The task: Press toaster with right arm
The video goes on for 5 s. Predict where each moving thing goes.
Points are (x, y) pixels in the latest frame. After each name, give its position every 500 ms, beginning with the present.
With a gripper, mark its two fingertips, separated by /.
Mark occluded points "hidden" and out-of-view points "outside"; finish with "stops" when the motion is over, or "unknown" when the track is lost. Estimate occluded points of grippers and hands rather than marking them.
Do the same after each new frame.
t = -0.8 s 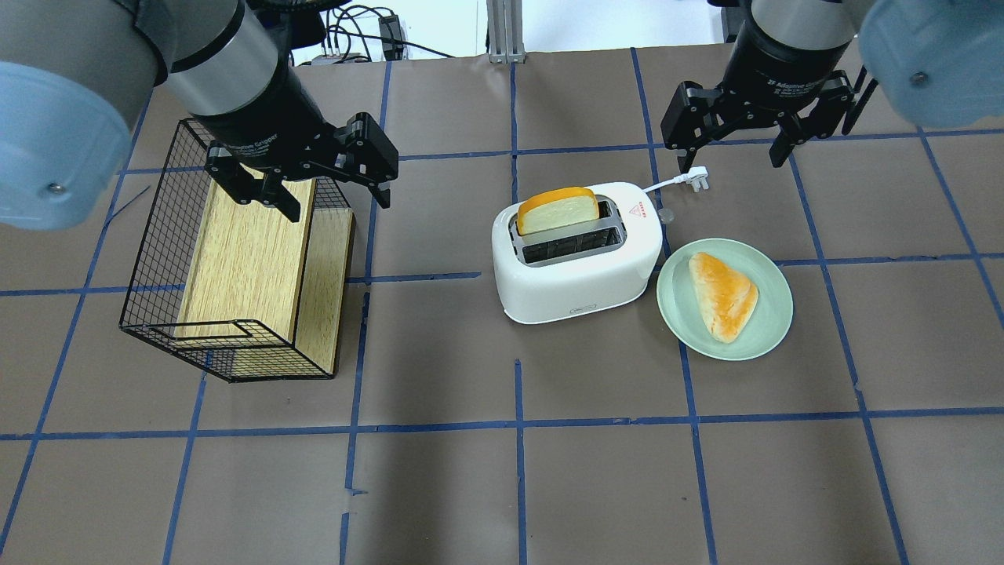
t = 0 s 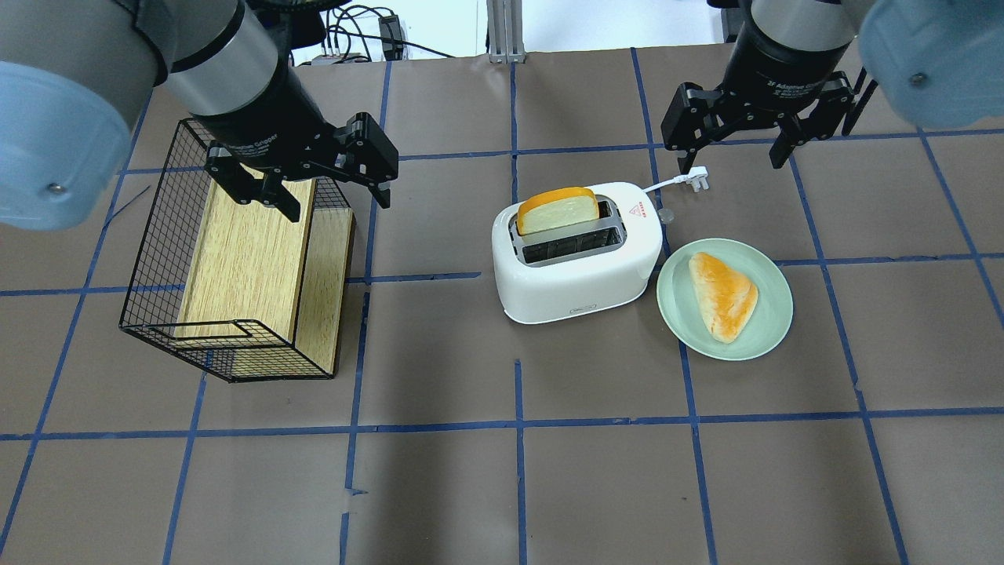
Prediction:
right gripper: (684, 169)/(775, 163) (684, 172)/(775, 166) (683, 178)/(774, 171) (688, 188)/(758, 180) (699, 189)/(727, 187) (691, 175)/(699, 178) (676, 167)/(689, 169) (675, 181)/(692, 185) (674, 196)/(693, 201) (668, 204)/(688, 211) (667, 214)/(687, 221)

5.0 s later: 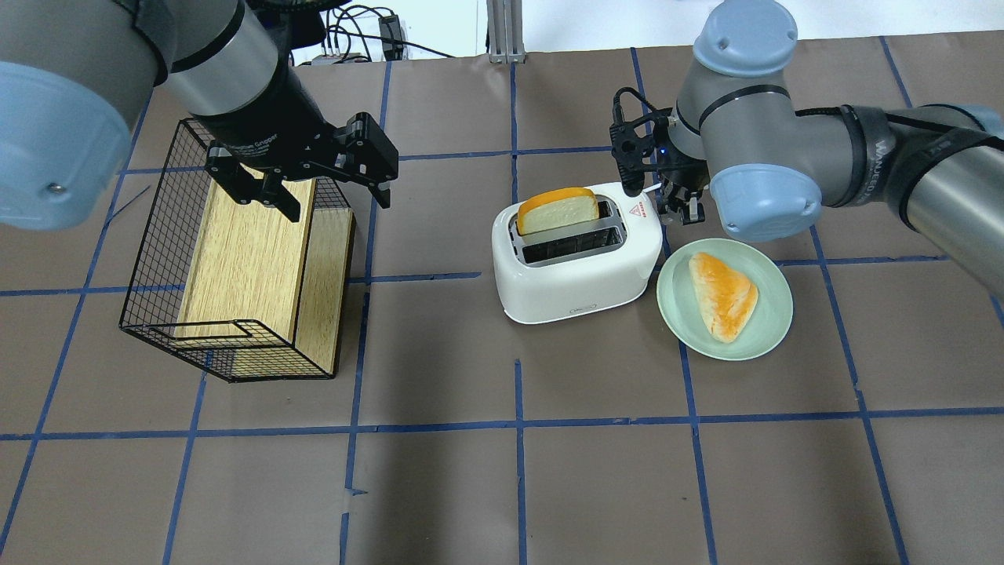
right gripper: (667, 213)/(687, 220) (667, 223)/(685, 228) (667, 231)/(683, 236) (667, 234)/(682, 239) (666, 234)/(682, 239) (665, 235)/(681, 240) (665, 228)/(682, 233) (664, 218)/(684, 223) (681, 204)/(697, 208) (697, 169)/(712, 175) (709, 160)/(727, 164)

